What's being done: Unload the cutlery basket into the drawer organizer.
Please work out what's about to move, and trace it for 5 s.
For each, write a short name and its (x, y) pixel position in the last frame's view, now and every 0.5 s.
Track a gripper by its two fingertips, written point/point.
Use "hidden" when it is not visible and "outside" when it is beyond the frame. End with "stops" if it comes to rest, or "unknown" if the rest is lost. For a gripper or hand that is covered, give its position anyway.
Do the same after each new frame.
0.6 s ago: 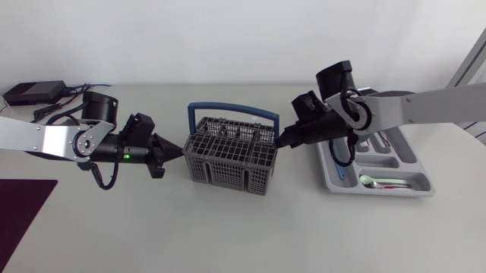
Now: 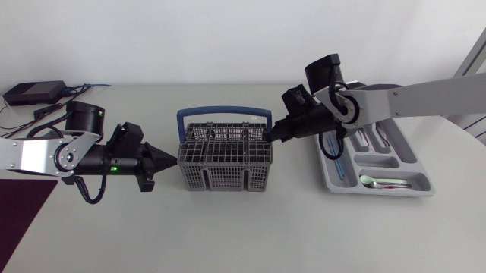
robot's left gripper: (180, 166)/(183, 171) (184, 159)/(187, 163) (186, 157)/(188, 161) (170, 153)/(173, 158) (179, 179)/(181, 185) (189, 178)/(191, 184) (191, 173)/(193, 179) (192, 171)/(194, 176) (187, 168)/(189, 174) (148, 158)/(155, 167) (105, 156)/(116, 165)
robot's right gripper: (271, 134)/(271, 134) (271, 132)/(271, 132) (273, 132)/(273, 132) (291, 142)/(291, 142) (284, 165)/(284, 165) (277, 169)/(277, 169) (271, 165)/(271, 165) (276, 163)/(276, 163) (291, 170)/(291, 170) (332, 164)/(333, 163) (354, 167)/(391, 151)

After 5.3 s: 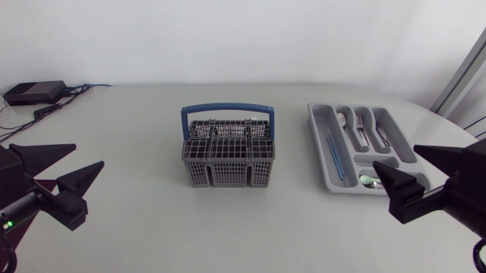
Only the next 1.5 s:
robot's left gripper: (92, 158)/(104, 166) (78, 153)/(92, 161) (66, 153)/(81, 158) (68, 158)/(82, 161)
robot's right gripper: (371, 165)/(415, 149) (384, 167)/(432, 151) (391, 171)/(441, 156) (385, 170)/(433, 160)

